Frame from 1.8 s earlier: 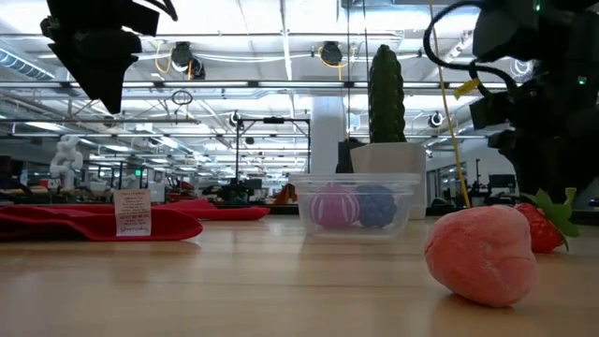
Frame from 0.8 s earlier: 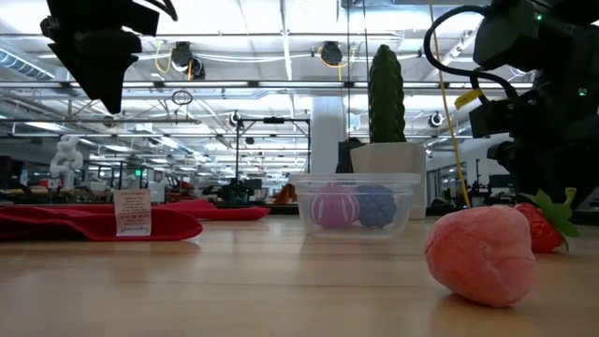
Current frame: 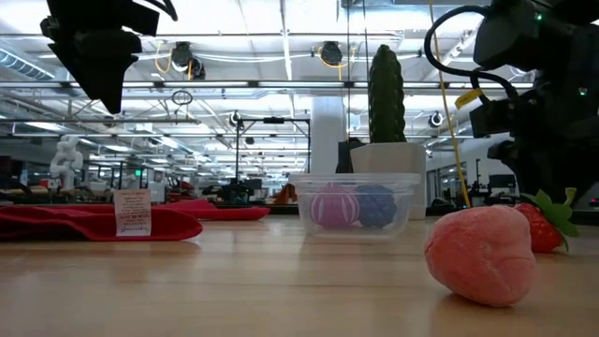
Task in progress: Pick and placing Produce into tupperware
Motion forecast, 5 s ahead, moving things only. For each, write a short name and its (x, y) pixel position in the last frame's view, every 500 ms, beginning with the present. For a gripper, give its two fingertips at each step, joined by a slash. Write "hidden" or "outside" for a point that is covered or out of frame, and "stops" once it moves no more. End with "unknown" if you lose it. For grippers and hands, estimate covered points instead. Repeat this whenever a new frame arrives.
small pink peach: hidden (479, 166) (410, 153) (407, 161) (405, 170) (402, 179) (396, 193) (389, 208) (385, 216) stops
clear plastic tupperware: (354, 205) (354, 205) (354, 205) (360, 205) (366, 205) (373, 205) stops
robot's right gripper: (545, 227)/(533, 225) (461, 149)/(451, 153) (406, 153)/(396, 158) (387, 164)/(377, 169) (404, 182)/(393, 186) (402, 181)/(390, 185) (399, 180)/(388, 183) (397, 176)/(381, 181) (389, 168)/(370, 173) (409, 92)/(385, 101) (558, 104)/(504, 121)

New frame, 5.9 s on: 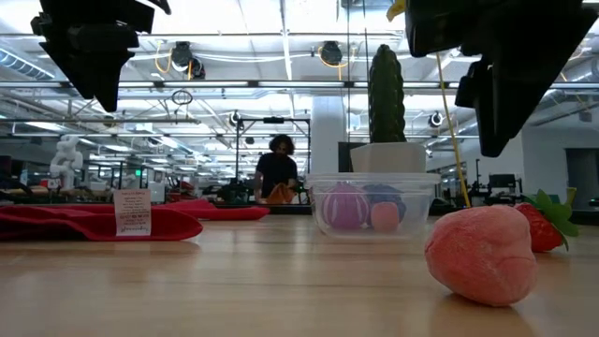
robot's right gripper: (504, 138)/(492, 156) (514, 167)/(509, 181) (490, 198)/(492, 210) (498, 195)/(498, 209) (509, 193)/(506, 208) (503, 181)/(495, 200) (516, 185)/(504, 206) (517, 182)/(503, 208) (517, 182)/(503, 208) (516, 183)/(504, 205) (525, 148)/(510, 165)

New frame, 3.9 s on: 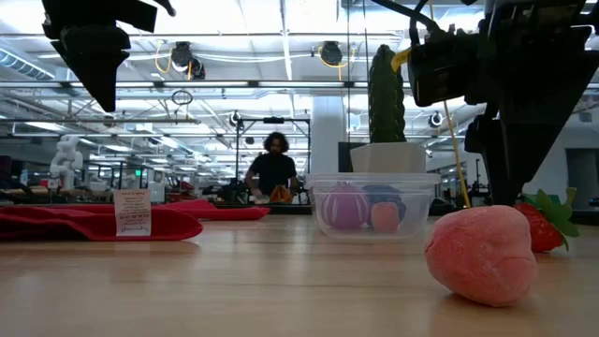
robot's right gripper: (517, 182)/(503, 208) (518, 185)/(505, 208) (511, 137)/(498, 157) (545, 199)/(524, 203) (545, 224)/(521, 222) (538, 224)/(515, 223) (525, 223)/(508, 222) (541, 248)/(523, 245) (539, 247)/(519, 245) (536, 245)/(517, 245) (533, 245)/(518, 245)

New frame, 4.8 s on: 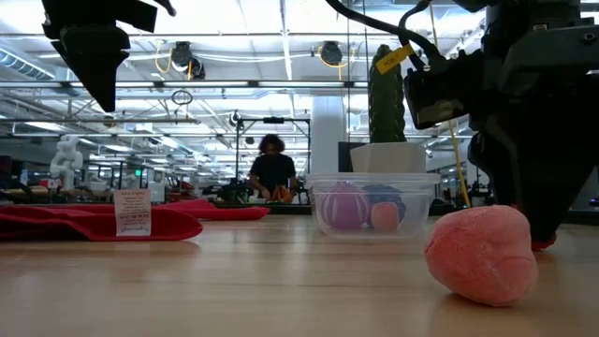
red toy strawberry: (533, 226) (541, 226) (550, 226) (551, 218) (512, 162) (453, 74) (423, 115) (392, 157) (380, 177) (380, 183) (380, 183)
robot's right gripper: (535, 245)/(516, 245) (534, 246)/(521, 246) (552, 246)/(537, 247) (561, 244)/(546, 248) (525, 139)/(516, 159) (451, 68)/(447, 95) (390, 141)/(388, 151) (364, 153)/(365, 161) (380, 182)/(382, 187) (371, 180)/(375, 185) (371, 180)/(376, 186)

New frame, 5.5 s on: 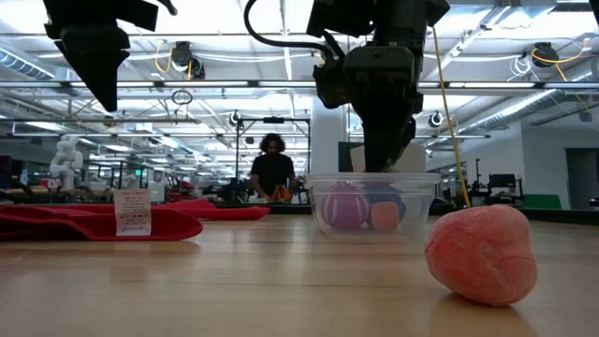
red toy strawberry: (380, 183) (380, 183) (380, 183) (378, 195) (376, 205) stops
dark blue toy grapes: (382, 206) (382, 206) (382, 206) (373, 206) (364, 206) stops
robot's right gripper: (371, 180)/(376, 186) (371, 180)/(376, 186) (371, 180)/(375, 186) (370, 179)/(374, 186) (370, 177)/(375, 185) (389, 105)/(388, 127) (596, 128)/(581, 131) outside outside (564, 227)/outside outside

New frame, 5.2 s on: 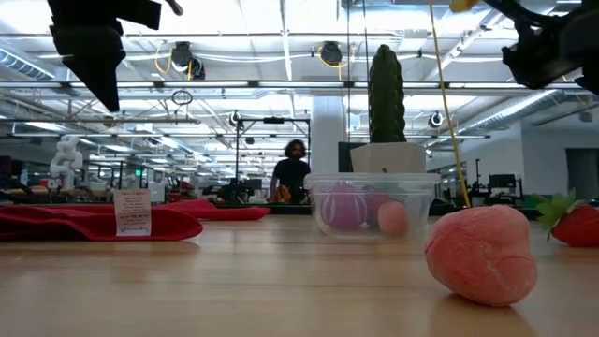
robot's right gripper: outside outside outside outside outside/(564, 182) outside/(571, 207) outside/(589, 237) outside/(594, 247) stops

